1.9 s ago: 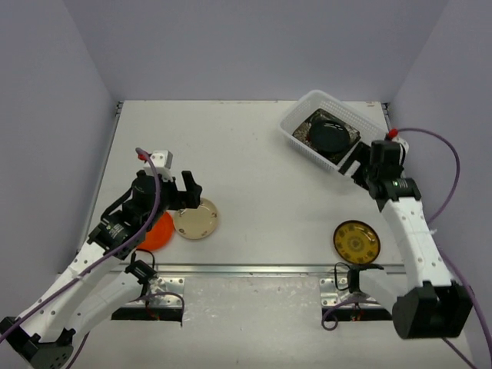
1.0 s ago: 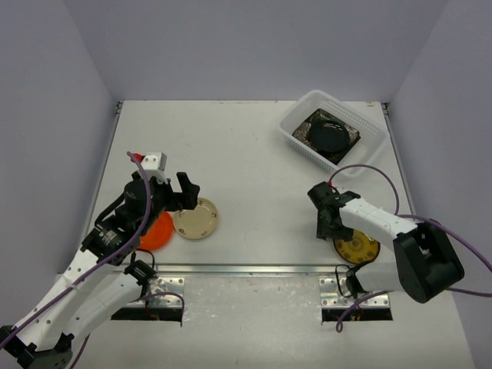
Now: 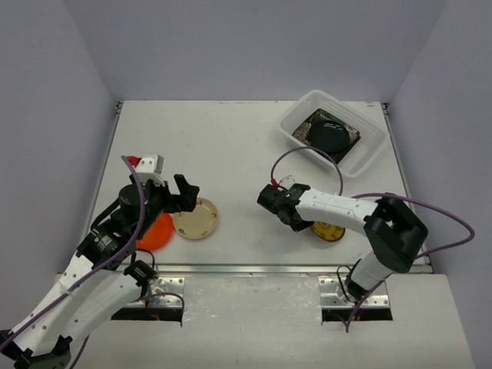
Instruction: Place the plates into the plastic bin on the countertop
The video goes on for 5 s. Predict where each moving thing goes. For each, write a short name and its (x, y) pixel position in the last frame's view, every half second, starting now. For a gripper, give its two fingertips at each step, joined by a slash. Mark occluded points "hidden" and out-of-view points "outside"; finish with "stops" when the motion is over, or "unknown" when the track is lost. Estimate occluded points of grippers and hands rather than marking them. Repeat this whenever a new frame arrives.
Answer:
yellow patterned plate: (326, 223) (298, 179) (318, 123) (327, 130) (330, 135) (330, 135) (330, 135) (330, 135) (330, 135) (330, 135) hidden
beige plate: (196, 218) (196, 218) (196, 218) (196, 218) (196, 218) (196, 218) (201, 217) (229, 201) (291, 158) (330, 134) (330, 133)
robot's left gripper: (169, 184)/(197, 188) (157, 186)/(186, 185) (132, 190)/(162, 181) (138, 190)/(167, 182) (132, 191)/(161, 181) (128, 192)/(158, 181) (129, 192)/(158, 181) (130, 192)/(160, 182) (131, 191)/(161, 182) (134, 190)/(164, 182) (125, 194)/(153, 181)
robot's right gripper: (310, 223)/(310, 223) (284, 188)/(284, 188) (302, 115)/(302, 115) (308, 134)/(323, 124) (266, 152)/(291, 143) (213, 216)/(229, 215) (213, 209)/(215, 210) (262, 169)/(262, 169) (349, 135)/(349, 135) (342, 124)/(355, 144) (242, 165)/(263, 165)

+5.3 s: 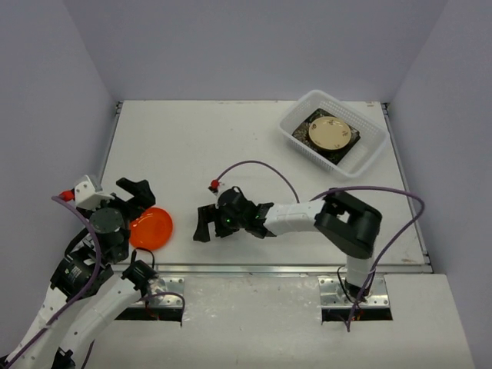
orange plate: (151, 228) (150, 227) (150, 225) (225, 171) (300, 117) (319, 127) (323, 131) stops
robot's left gripper: (118, 196)/(146, 182) (117, 197)/(144, 182) (116, 197)/(144, 182) (117, 196)/(145, 182) (118, 196)/(145, 182) (126, 192)/(155, 181) (133, 189)/(162, 180) (155, 189)/(185, 186) (156, 188)/(185, 185) (144, 185)/(174, 180) (142, 191)/(172, 185)
robot's right gripper: (195, 235)/(215, 229) (165, 225)/(177, 226) (172, 220)/(172, 220) (215, 184)/(215, 184) (323, 123)/(323, 123) (338, 120)/(345, 142) (342, 116)/(353, 138) (317, 137)/(337, 145) (295, 146)/(318, 150) (322, 192)/(350, 191) (335, 204)/(365, 204)

